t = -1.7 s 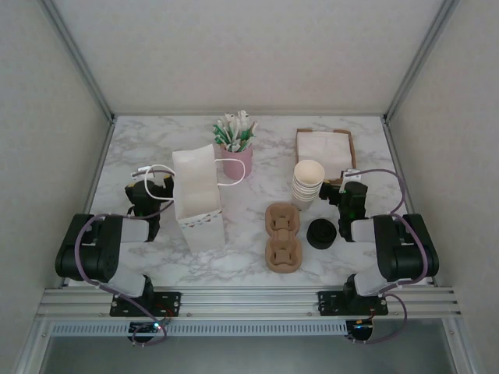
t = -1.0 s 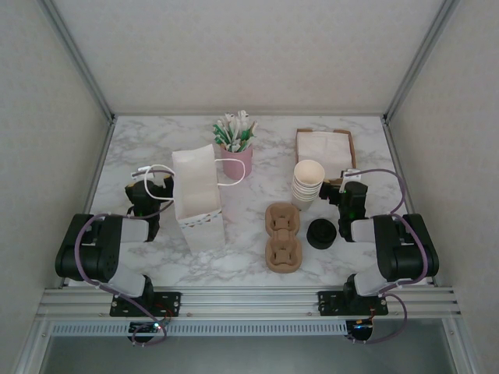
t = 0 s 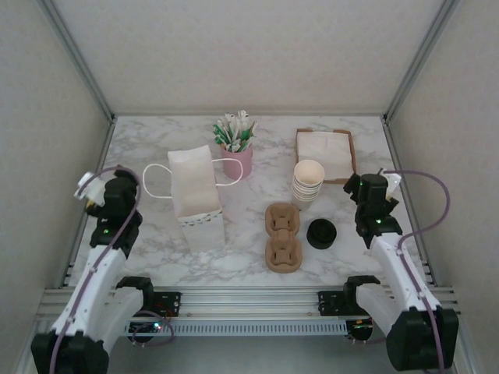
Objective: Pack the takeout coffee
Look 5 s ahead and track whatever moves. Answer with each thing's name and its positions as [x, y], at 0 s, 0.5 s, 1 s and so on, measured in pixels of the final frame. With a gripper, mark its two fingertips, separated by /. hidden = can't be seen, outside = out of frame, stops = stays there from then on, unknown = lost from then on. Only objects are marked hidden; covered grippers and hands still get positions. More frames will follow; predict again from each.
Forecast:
paper coffee cup: [308, 177] [308, 177] [308, 177] [308, 177] [307, 177] [304, 177] [291, 179] [278, 182] [249, 220] [242, 225] [241, 227]
robot's left gripper: [94, 197]/[115, 171] [68, 227]/[81, 195] [143, 164]/[158, 154] [167, 165]/[183, 161] [108, 170]/[134, 156] [146, 159]/[165, 152] [145, 161]/[165, 154] [76, 196]/[91, 177] [88, 209]/[105, 186] [106, 225]/[120, 204] [116, 233]/[130, 214]
robot's right gripper: [359, 179]/[384, 196] [365, 170]/[385, 188] [326, 167]/[340, 173] [322, 171]/[334, 175] [320, 174]/[327, 176] [324, 175]/[324, 175] [330, 155]/[330, 155] [295, 178]/[295, 178] [261, 213]/[262, 213] [256, 218]/[256, 218] [250, 218]/[258, 218]

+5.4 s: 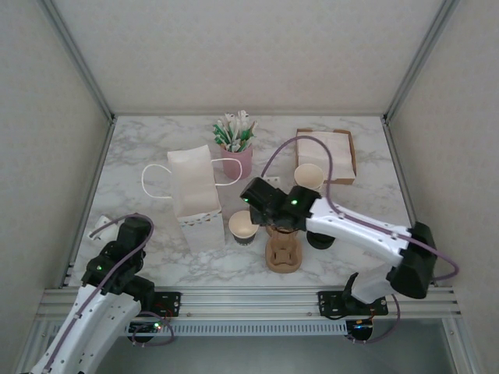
robot's left gripper: [121, 237]/[135, 218] [127, 237]/[140, 218] [129, 236]/[141, 217] [129, 236]/[142, 216] [130, 236]/[142, 216] stops
robot's right gripper: [257, 212]/[270, 211] [315, 214]/[339, 219] [314, 227]/[339, 234] [312, 227]/[335, 232] [311, 227]/[334, 232] [315, 228]/[334, 232] [315, 224]/[335, 229] [312, 227]/[333, 232] stops

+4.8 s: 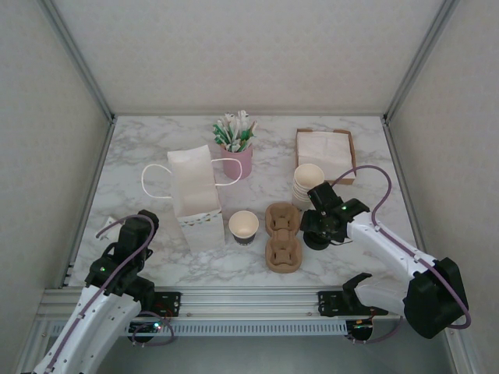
robot's right gripper: [308, 226]/[331, 232] [310, 227]/[331, 233] [310, 227]/[332, 233] [311, 227]/[333, 234] [310, 227]/[333, 233] [311, 227]/[332, 233] [313, 227]/[332, 232] [315, 226]/[331, 231] [313, 225]/[341, 231] [310, 232]/[338, 239] [311, 232]/[338, 240]

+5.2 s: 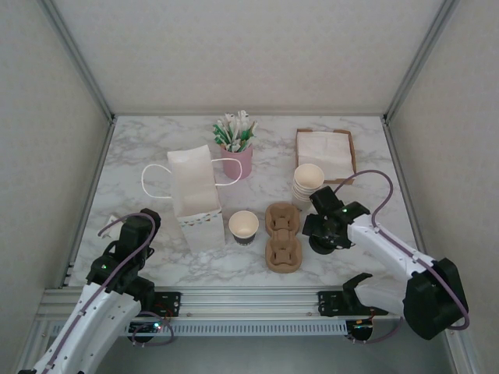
black cup lid: [323, 238] [323, 238] [322, 237] [322, 225] [285, 218] [255, 218] [242, 221] stops
robot's right gripper: [311, 230]/[338, 239] [314, 229]/[337, 237] [316, 230]/[336, 237] [317, 225]/[337, 233] [280, 212]/[303, 212] [246, 218]/[268, 215] [237, 220]/[258, 216] [233, 222]/[255, 218] [233, 224]/[254, 219] [236, 225]/[255, 220] [236, 228]/[256, 222]

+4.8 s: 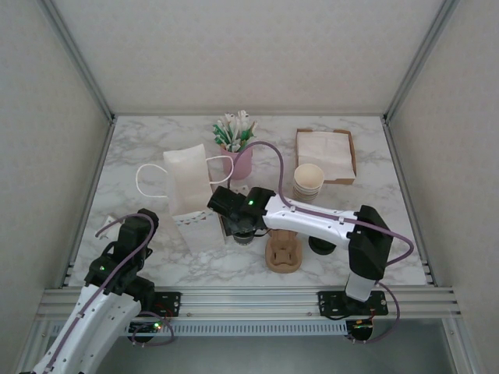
paper coffee cup: [243, 228] [247, 228] [251, 229] stops
black cup lid: [242, 224] [247, 225] [251, 226] stops
robot's left gripper: [132, 234]/[144, 214] [132, 234]/[144, 214] [132, 234]/[145, 214] [132, 233]/[145, 213] [129, 227]/[141, 209] [129, 228]/[139, 213] [132, 228]/[143, 214] [133, 225]/[144, 212] stops
robot's right gripper: [236, 227]/[256, 221] [235, 227]/[256, 221] [241, 227]/[266, 220] [242, 224]/[266, 218] [244, 224]/[271, 222] [240, 219]/[265, 219] [255, 235]/[277, 217] [262, 233]/[273, 205] [256, 233]/[258, 206] [253, 234]/[253, 209] [252, 236]/[251, 214]

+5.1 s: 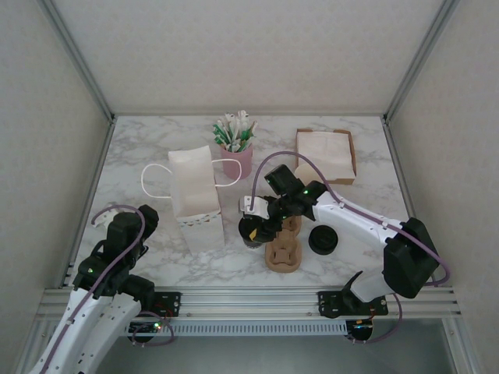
robot's left gripper: [133, 223]/[146, 209] [133, 223]/[146, 209] [133, 223]/[146, 209] [133, 223]/[146, 209] [133, 224]/[146, 209] [132, 224]/[146, 209] [123, 224]/[135, 208] [148, 234]/[156, 224] [165, 243]/[171, 233] [172, 244]/[178, 236] [173, 243]/[179, 235]
robot's right gripper: [252, 236]/[251, 215] [251, 237]/[250, 216] [251, 238]/[251, 216] [247, 237]/[249, 215] [242, 237]/[249, 212] [241, 225]/[255, 201] [277, 203]/[289, 202] [278, 238]/[288, 239] [278, 230]/[291, 232] stops

